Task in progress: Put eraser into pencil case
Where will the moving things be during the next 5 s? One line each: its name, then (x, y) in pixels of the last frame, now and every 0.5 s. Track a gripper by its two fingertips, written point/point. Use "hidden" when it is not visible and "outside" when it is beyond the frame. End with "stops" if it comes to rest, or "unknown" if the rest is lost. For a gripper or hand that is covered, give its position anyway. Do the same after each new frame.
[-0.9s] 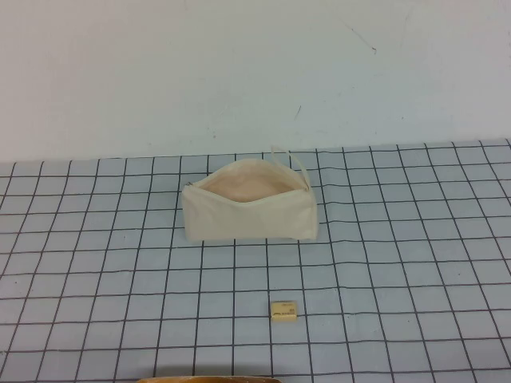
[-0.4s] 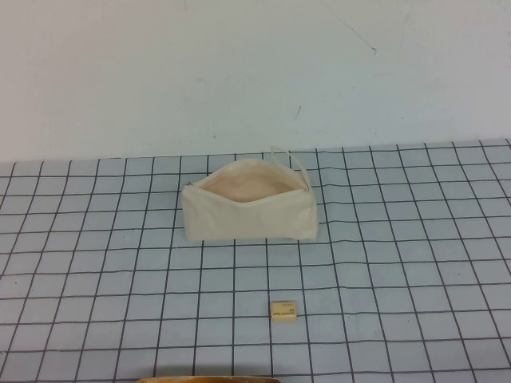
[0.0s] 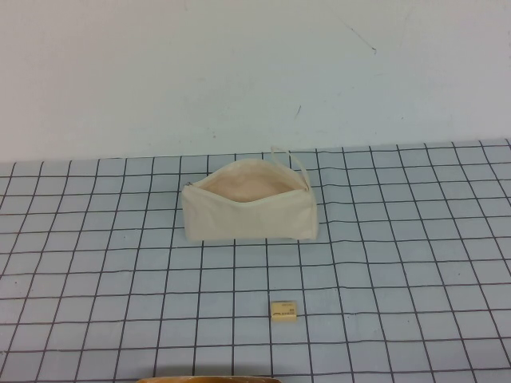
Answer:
robot's right gripper: outside outside outside outside (475, 264)/(475, 264) (317, 278)/(330, 272) (244, 285)/(276, 273) (263, 297)/(295, 285) (266, 296)/(288, 287) (226, 150)/(247, 139) (243, 161)/(268, 147)

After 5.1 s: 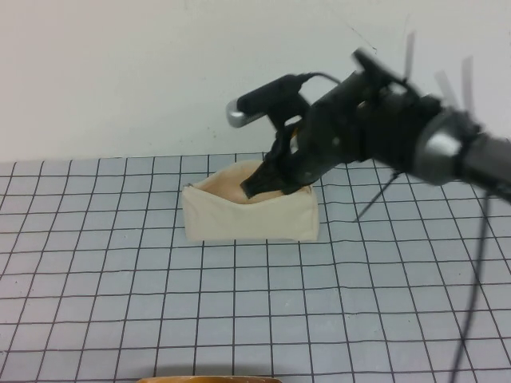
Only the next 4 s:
robot's right gripper: (266, 158)/(274, 154) (341, 163)/(342, 163) (497, 228)/(497, 228) outside outside outside outside outside outside

